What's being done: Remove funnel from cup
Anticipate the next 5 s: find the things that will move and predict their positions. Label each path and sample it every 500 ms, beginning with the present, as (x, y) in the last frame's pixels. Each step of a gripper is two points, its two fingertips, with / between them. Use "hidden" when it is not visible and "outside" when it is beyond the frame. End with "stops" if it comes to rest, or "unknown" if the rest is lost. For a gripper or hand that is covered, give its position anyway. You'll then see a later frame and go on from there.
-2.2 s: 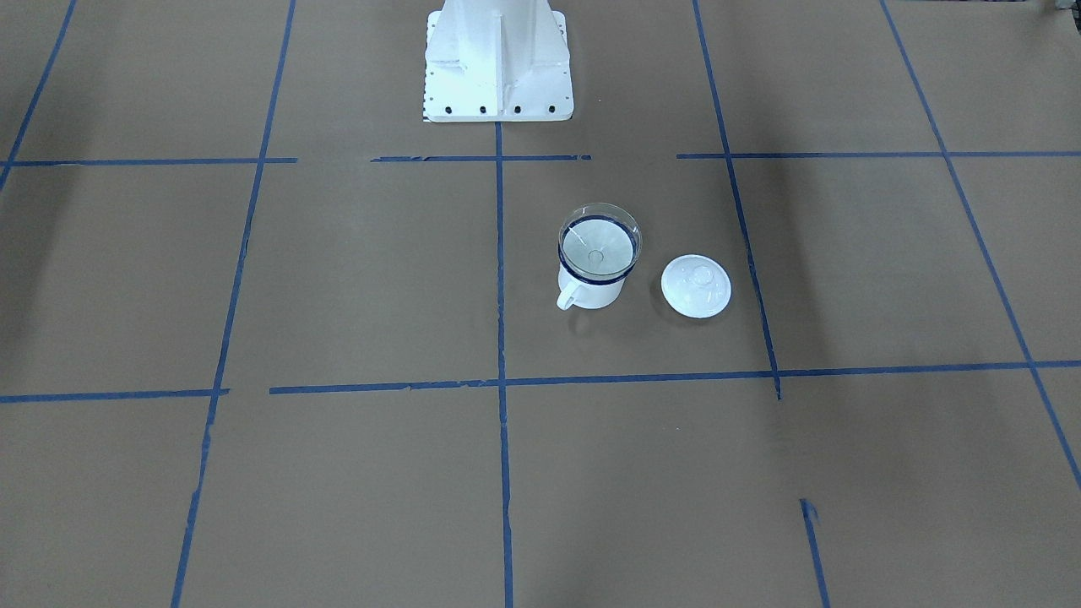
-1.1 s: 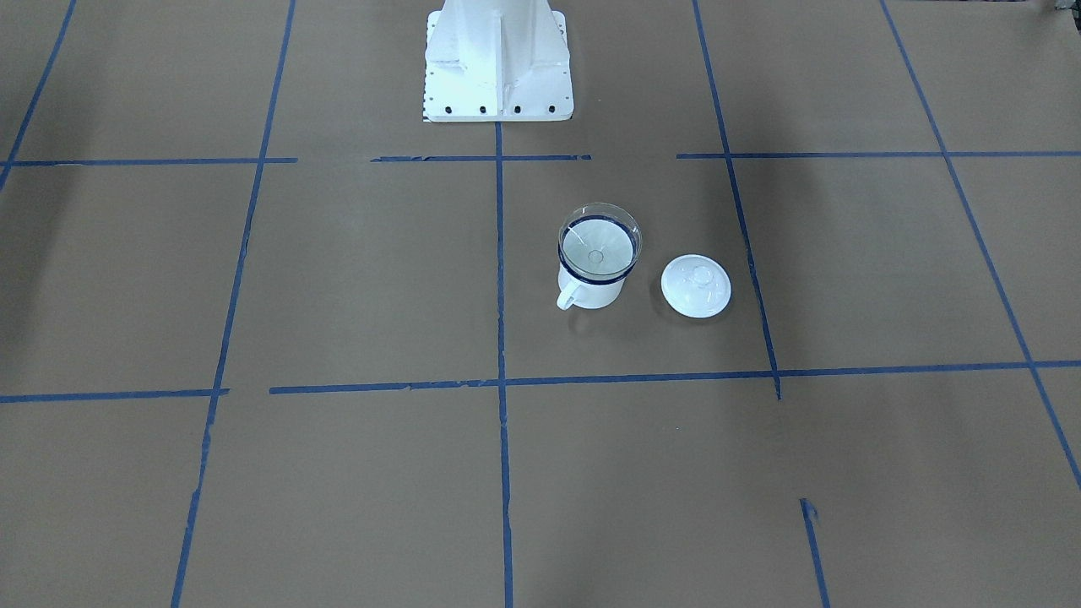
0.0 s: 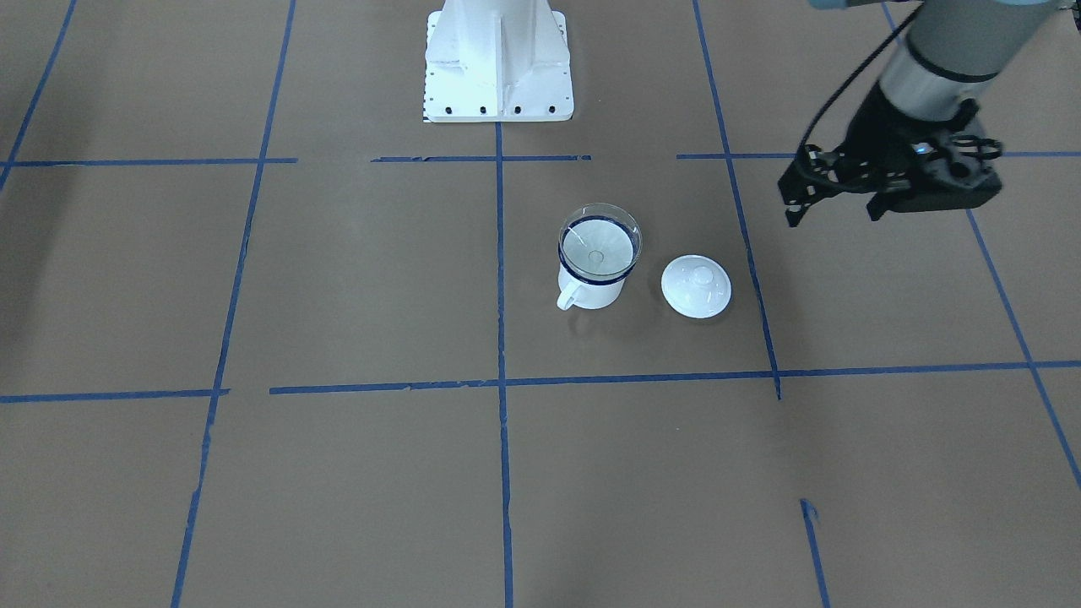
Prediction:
clear plastic funnel: (598, 245) (598, 245) (598, 245) (599, 246) (604, 245) (623, 228) (643, 211) (670, 260) (701, 351) (728, 434) (715, 445)
robot's left gripper: (866, 218)/(791, 223) (703, 213)/(635, 221) (620, 236)/(556, 246) (588, 248)/(534, 255) (568, 255)/(559, 257) (570, 250)/(566, 250) (583, 212)/(580, 213) (644, 232)/(641, 233) (688, 357)/(685, 358) (713, 449)/(712, 450) (705, 453)/(704, 454)

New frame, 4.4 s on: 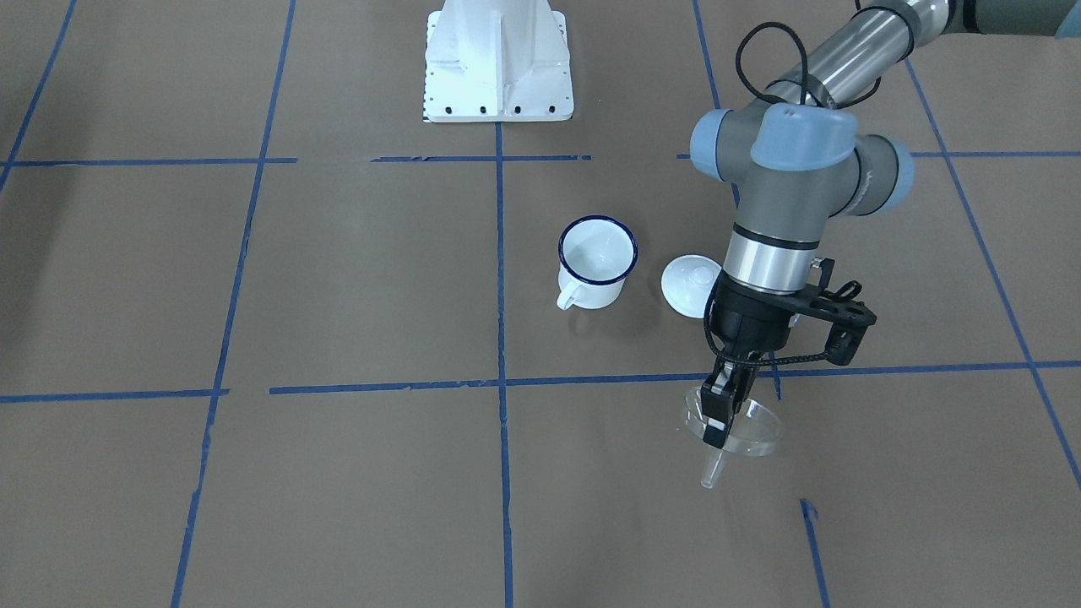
clear plastic funnel: (730, 432) (716, 443) (711, 448) (705, 447) (693, 442) stops
robot's left gripper: (714, 444)/(713, 446) (705, 454)/(705, 455) (707, 454)/(706, 455) (708, 448)/(702, 459) (706, 426)/(686, 448) (705, 351)/(670, 373) (707, 284)/(656, 298) (708, 267)/(654, 276) (733, 267)/(679, 275) (729, 273)/(677, 281) (720, 280)/(681, 285)

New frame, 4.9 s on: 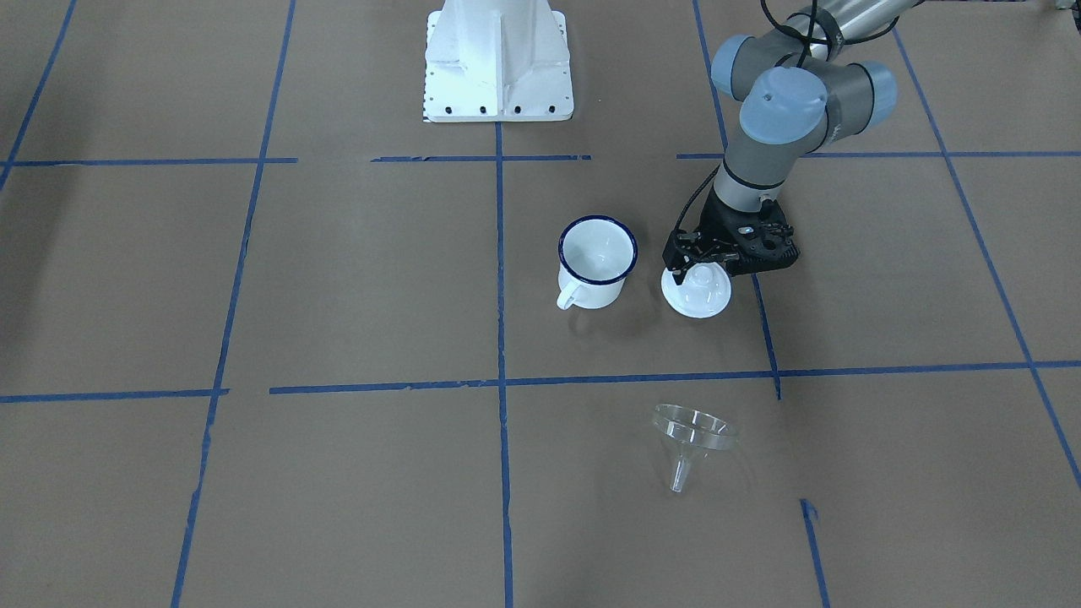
white round lid: (696, 285) (708, 273) (720, 261) (732, 249) (686, 250) (637, 251) (608, 251) (604, 249) (600, 247) stops
robot's left gripper: (723, 278)/(679, 285) (714, 282)/(685, 286) (717, 280)/(697, 283) (753, 244)/(731, 249) (700, 221)/(677, 227) (638, 243)/(617, 251) (619, 241)/(598, 248) (616, 238)/(594, 244) (616, 239)/(595, 245) (619, 238)/(592, 247) (635, 228)/(576, 244)

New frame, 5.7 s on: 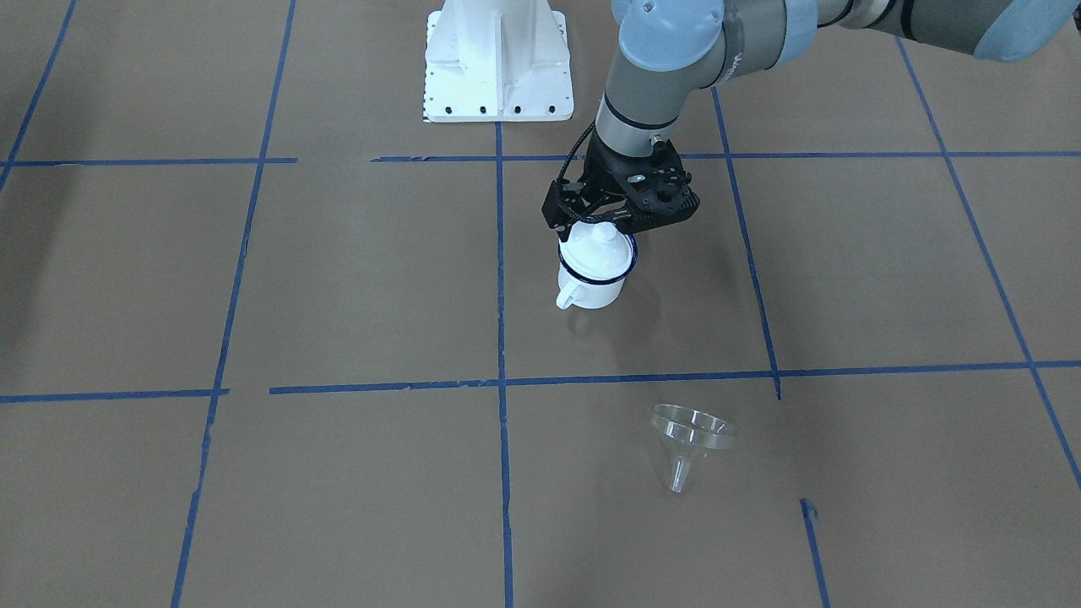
robot's left gripper: (622, 226)/(562, 241) (593, 248)/(534, 263) (581, 267)/(523, 282) (582, 270)/(524, 286) (581, 270)/(523, 286) (578, 270)/(521, 285) (577, 259)/(518, 273) (661, 240)/(596, 246) (841, 285)/(768, 283) (1041, 302)/(964, 295) outside/(1072, 263)

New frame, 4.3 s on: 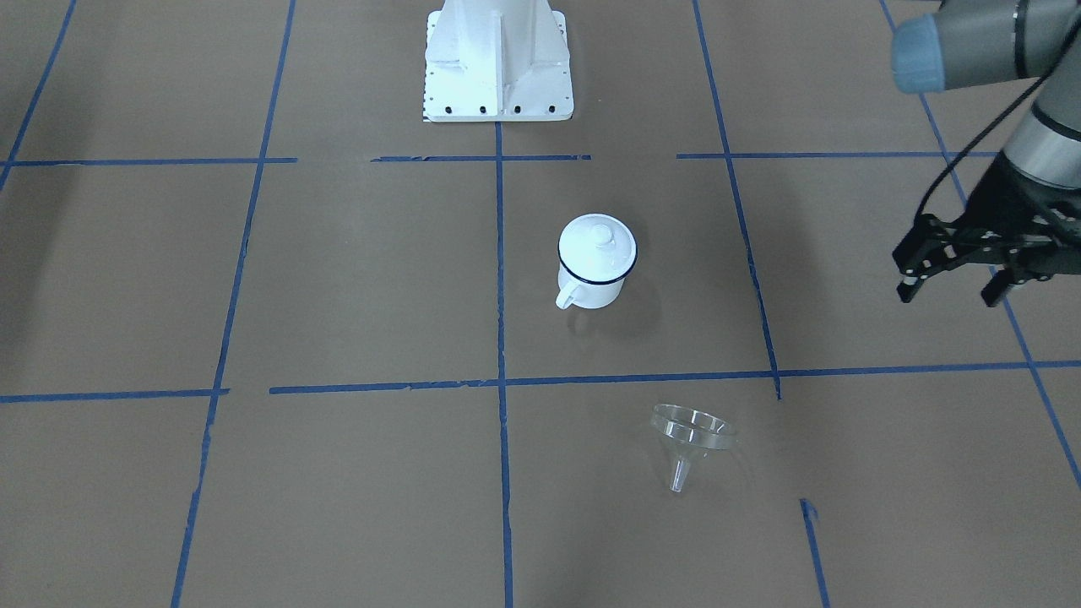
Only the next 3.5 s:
robot's left gripper: (977, 305)/(898, 300) outside/(1031, 279) outside outside outside outside stops

